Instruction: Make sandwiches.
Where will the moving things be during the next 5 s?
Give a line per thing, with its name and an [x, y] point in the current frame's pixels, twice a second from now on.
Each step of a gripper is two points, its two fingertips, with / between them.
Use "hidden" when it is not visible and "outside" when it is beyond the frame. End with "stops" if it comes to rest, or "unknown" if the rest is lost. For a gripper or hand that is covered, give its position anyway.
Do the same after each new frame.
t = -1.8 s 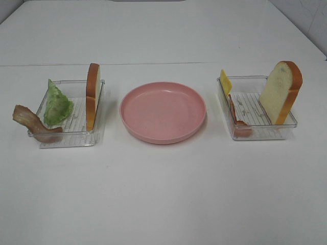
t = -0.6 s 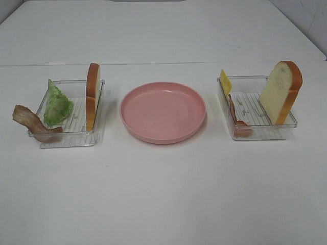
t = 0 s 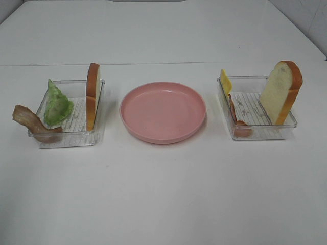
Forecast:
white bread slice: [93, 97] [93, 97] [93, 97] [93, 97] [93, 97] [91, 98] [86, 99] [88, 96] [121, 76] [147, 78] [167, 96]
left gripper: outside outside outside [59, 70]/[106, 74] [68, 86]/[110, 92] [68, 88]/[102, 96] [71, 89]/[92, 94] [79, 86]/[91, 88] [109, 67]/[122, 67] [134, 71]/[147, 70] [154, 90]/[166, 88]

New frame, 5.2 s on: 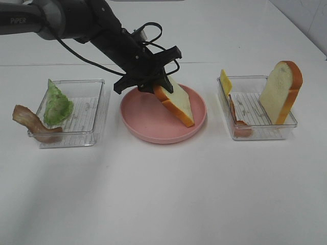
white bread slice: [174, 101] [169, 105] [164, 109] stops
green lettuce leaf: [57, 104] [57, 104] [57, 104] [57, 104] [57, 104] [57, 104] [57, 104] [57, 104] [56, 104] [62, 94] [79, 64]
left gripper: [160, 95]/[172, 93] [145, 96]/[170, 91] [131, 96]/[169, 90] [84, 70]/[129, 74] [16, 55]/[63, 56] [20, 71]/[61, 72] [30, 89]/[64, 91] [33, 95]/[60, 97] [40, 97]/[52, 98] [50, 88]/[53, 88] [68, 58]/[71, 58]

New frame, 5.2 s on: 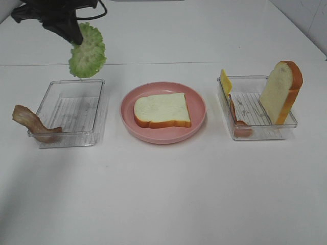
green lettuce leaf: [87, 51] [161, 56] [181, 84] [180, 97] [172, 100] [168, 101] [164, 103] stops
left gripper: [77, 44]/[80, 44] [149, 51]/[152, 51] [175, 79]/[179, 77] [171, 93]/[175, 92] [159, 97]/[162, 97] [145, 89]/[160, 89] [94, 66]/[132, 66] [33, 66]/[75, 68] [0, 111]/[37, 113] [9, 123]/[40, 123] [22, 121]/[36, 121]

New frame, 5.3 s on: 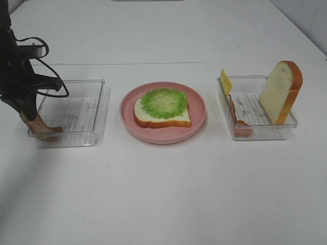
brown bacon strip: [39, 126] [68, 77] [137, 47] [182, 82] [183, 97] [175, 100] [167, 99] [163, 101] stops
left gripper: [30, 120]/[33, 120] [67, 72]/[70, 72] [135, 41]/[139, 41] [181, 76]/[184, 75] [179, 93]/[183, 92] [165, 96]/[168, 96] [154, 93]/[157, 93] [136, 90]/[167, 93] [123, 44]/[165, 47] [0, 0]/[42, 2] outside

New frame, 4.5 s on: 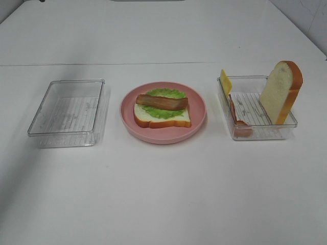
right gripper: outside outside outside outside outside outside outside outside [255, 67]/[306, 60] [209, 90]/[253, 84] [204, 112]/[245, 106]

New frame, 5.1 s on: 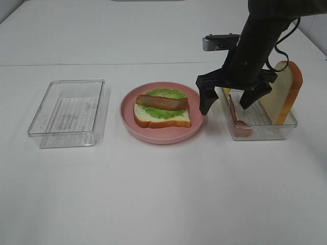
pinkish bacon strip: [238, 119] [239, 119] [240, 119] [204, 50] [171, 64] [161, 79] [152, 95] [160, 99] [164, 102] stops
right gripper: [203, 115]/[244, 109] [215, 111]/[238, 107] [228, 106]/[232, 106] [205, 28]/[208, 29] [165, 42]/[167, 44] [162, 62]/[165, 64] [163, 82]/[165, 84] [171, 87]/[177, 89] [162, 80]/[189, 87] [160, 48]/[196, 58] [190, 61]/[225, 70]

